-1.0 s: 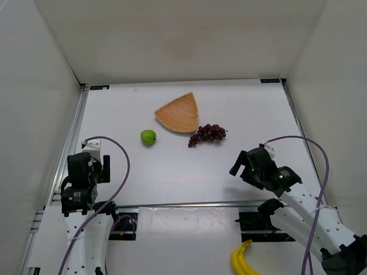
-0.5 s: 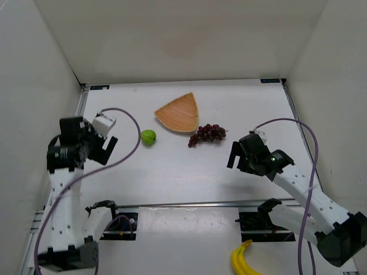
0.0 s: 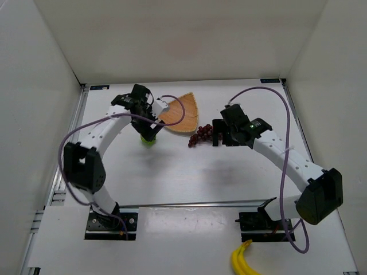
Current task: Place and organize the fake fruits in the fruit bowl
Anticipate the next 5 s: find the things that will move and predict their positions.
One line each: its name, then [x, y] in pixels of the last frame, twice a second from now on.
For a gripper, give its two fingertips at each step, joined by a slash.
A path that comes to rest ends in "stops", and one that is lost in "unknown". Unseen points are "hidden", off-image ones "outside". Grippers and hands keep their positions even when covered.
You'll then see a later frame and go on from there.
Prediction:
green lime: [148, 137] [148, 137] [149, 136] [173, 100] [181, 112] [177, 113] [175, 113] [175, 112] [175, 112] [174, 112] [168, 111]
dark red grape bunch: [208, 134] [208, 134] [208, 134] [208, 134] [208, 134] [204, 133] [204, 135] [193, 114] [191, 86] [184, 102] [181, 108]
robot's left gripper: [140, 127]/[152, 139] [139, 131]/[152, 140] [142, 135]/[151, 141] [165, 99]/[174, 106] [166, 104]/[179, 113] [124, 94]/[141, 101] [114, 114]/[132, 120] [106, 119]/[125, 124] [102, 127]/[121, 130] [100, 129]/[119, 131] [100, 130]/[119, 131]
robot's right gripper: [215, 142]/[236, 142] [211, 140]/[231, 139] [211, 139]/[231, 138] [210, 134]/[230, 130] [212, 140]/[228, 128] [207, 139]/[217, 124] [210, 129]/[212, 127] [199, 126]/[203, 123] [195, 92]/[199, 94] [187, 104]/[191, 106] [182, 103]/[195, 109]

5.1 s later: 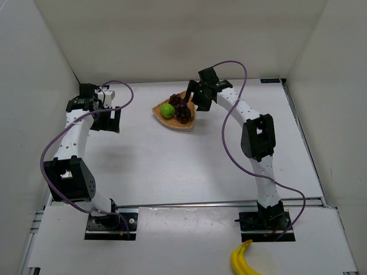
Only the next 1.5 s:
robot's left gripper: [100, 129]/[119, 131] [87, 134]/[107, 135] [74, 159]/[96, 157] [71, 164]/[94, 162]
robot's right gripper: [183, 103]/[196, 109] [235, 108]/[253, 116] [246, 142]/[264, 151] [246, 152]/[264, 161]

